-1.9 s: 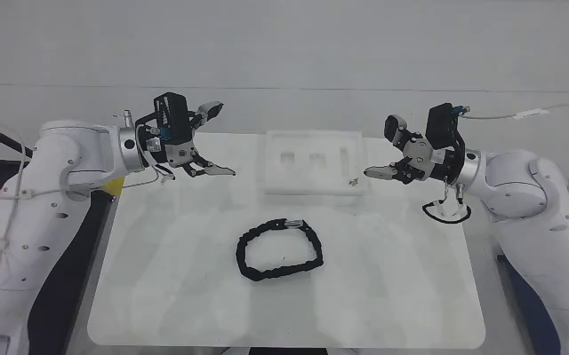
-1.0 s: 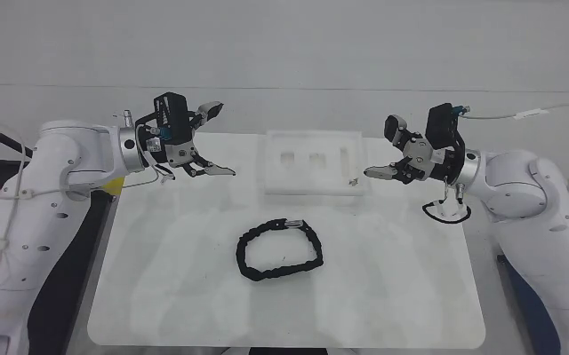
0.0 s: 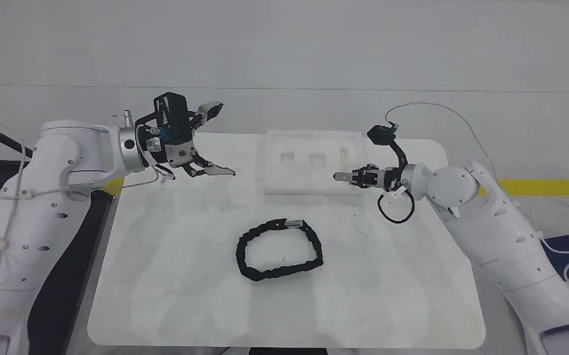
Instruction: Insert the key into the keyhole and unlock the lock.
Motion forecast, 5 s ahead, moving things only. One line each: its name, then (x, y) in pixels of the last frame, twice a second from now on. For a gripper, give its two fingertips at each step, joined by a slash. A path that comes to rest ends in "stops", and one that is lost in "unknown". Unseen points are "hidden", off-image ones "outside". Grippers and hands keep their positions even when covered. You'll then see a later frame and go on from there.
small metal key: (353, 183) (353, 183) hidden hidden hidden (353, 182) (354, 181) (355, 179) (352, 177) (375, 162) (385, 155)
robot's right gripper: (334, 174)/(363, 172) (334, 173)/(363, 172) (333, 179)/(364, 181) (337, 177)/(360, 178) (343, 177)/(360, 178) (348, 179)/(356, 180) (354, 177)/(354, 177) (362, 175)/(363, 175) (357, 172)/(358, 172) (380, 164)/(380, 164) (405, 148)/(405, 148)

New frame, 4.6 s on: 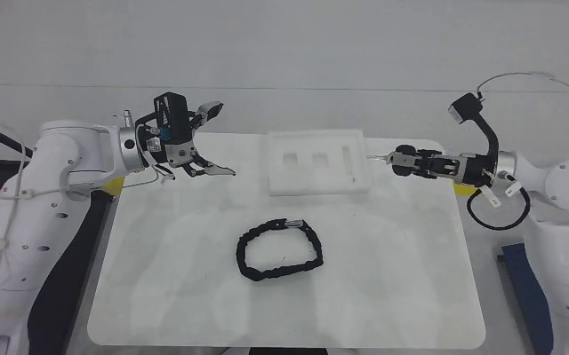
small metal key: (380, 158) (387, 154) (393, 150) (394, 149) (394, 149) (394, 149) (394, 149) (394, 149) (394, 149) (394, 149) (392, 160)
black chain lock: (279, 249) (279, 249) (279, 249) (279, 249) (279, 249) (279, 249) (279, 249) (279, 249) (279, 249) (281, 248) (292, 239)
robot's left gripper: (221, 100)/(234, 172) (238, 119)/(248, 188) (271, 161)/(276, 219) (282, 189)/(281, 242) (285, 193)/(283, 245) (284, 190)/(286, 241) (289, 197)/(290, 247) (290, 204)/(291, 240) (291, 209)/(291, 234) (299, 217)/(299, 218) (312, 210)/(312, 212)
robot's right gripper: (390, 156)/(390, 156) (405, 148)/(405, 148) stops

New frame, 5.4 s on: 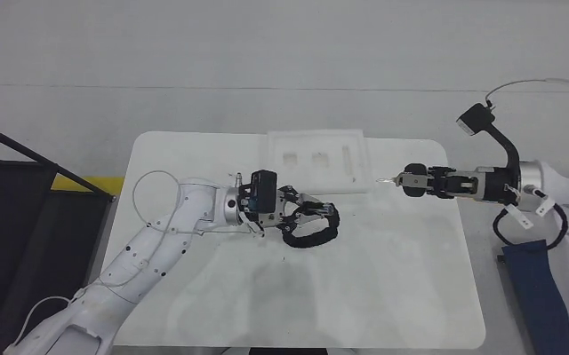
small metal key: (389, 181) (409, 190) (400, 205) (399, 210) (395, 212) (392, 211) (391, 206) (391, 204) (392, 207) (389, 214) (386, 216)
black chain lock: (310, 225) (322, 221) (339, 207) (343, 210) (343, 213) (345, 217) (345, 216) (345, 216) (345, 217) stops
robot's left gripper: (325, 205)/(324, 207) (342, 196)/(342, 198) (358, 195)/(358, 197) (365, 195)/(365, 197) (365, 195)/(365, 197) (369, 201)/(369, 203) (370, 201)/(370, 203) (370, 201)/(370, 203) (372, 200)/(371, 202) (369, 201)/(369, 204) (363, 210)/(363, 212)
robot's right gripper: (399, 178)/(399, 177) (421, 187)/(421, 187) (412, 203)/(412, 202) (409, 209)/(409, 209) (409, 209)/(409, 209) (403, 209)/(403, 209) (399, 203)/(399, 203) (399, 201)/(400, 201) (400, 204)/(401, 204) (396, 211)/(396, 211) (391, 219)/(391, 219)

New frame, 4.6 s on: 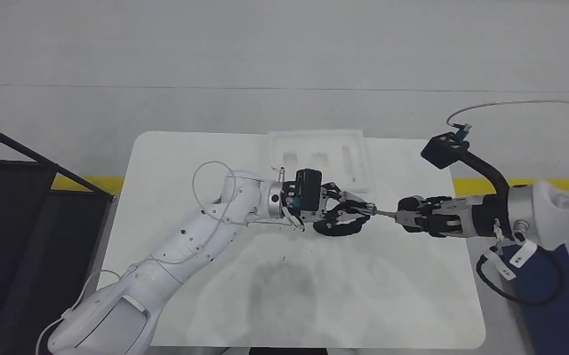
small metal key: (389, 215) (386, 217) (383, 218) (381, 217) (380, 219) (376, 222) (373, 220) (373, 210) (373, 200) (356, 199) (358, 205)
black chain lock: (343, 219) (342, 220) (340, 221) (340, 222) (340, 223) (342, 225) (342, 224) (337, 220) (331, 215) (312, 215) (316, 223)
robot's left gripper: (368, 205)/(367, 207) (364, 211)/(363, 213) (363, 209)/(362, 211) (363, 209)/(363, 212) (364, 211)/(363, 213) (366, 215)/(366, 217) (367, 216)/(366, 218) (366, 207)/(366, 209) (358, 196)/(357, 198) (331, 198)/(331, 199) (337, 206)/(337, 208)
robot's right gripper: (395, 214)/(395, 214) (391, 218)/(391, 218) (390, 218)/(390, 218) (388, 218)/(388, 217) (386, 219)/(386, 218) (382, 220)/(382, 220) (379, 218)/(379, 217) (373, 204)/(406, 167) (389, 235)/(404, 175) (388, 235)/(401, 174) (372, 248)/(382, 170)

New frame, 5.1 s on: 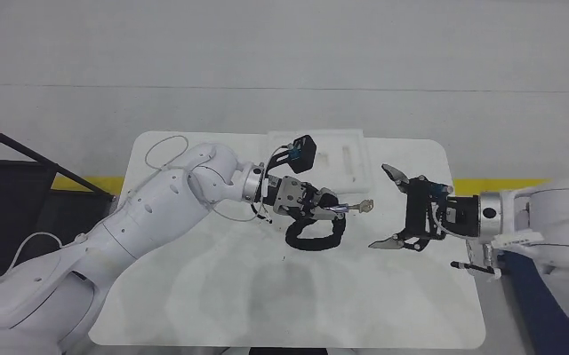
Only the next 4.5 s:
small metal key: (360, 207) (361, 214) (359, 219) (350, 222) (342, 225) (337, 231) (335, 239) (333, 246) stops
black chain lock: (318, 225) (318, 232) (317, 237) (315, 240) (312, 243) stops
robot's left gripper: (338, 209)/(338, 210) (342, 220)/(342, 222) (340, 220)/(340, 221) (341, 222)/(341, 223) (327, 220)/(327, 222) (313, 234)/(313, 235) (319, 196)/(320, 237) (284, 121)/(286, 187) (237, 99)/(245, 172) (229, 103)/(237, 175)
robot's right gripper: (371, 248)/(380, 169) (360, 235)/(361, 198) (358, 216)/(359, 214) (353, 223)/(353, 222) (355, 231)/(363, 192) (376, 238)/(392, 176) (376, 246)/(393, 183) (366, 210)/(382, 145) (367, 169)/(385, 106) (373, 163)/(392, 101)

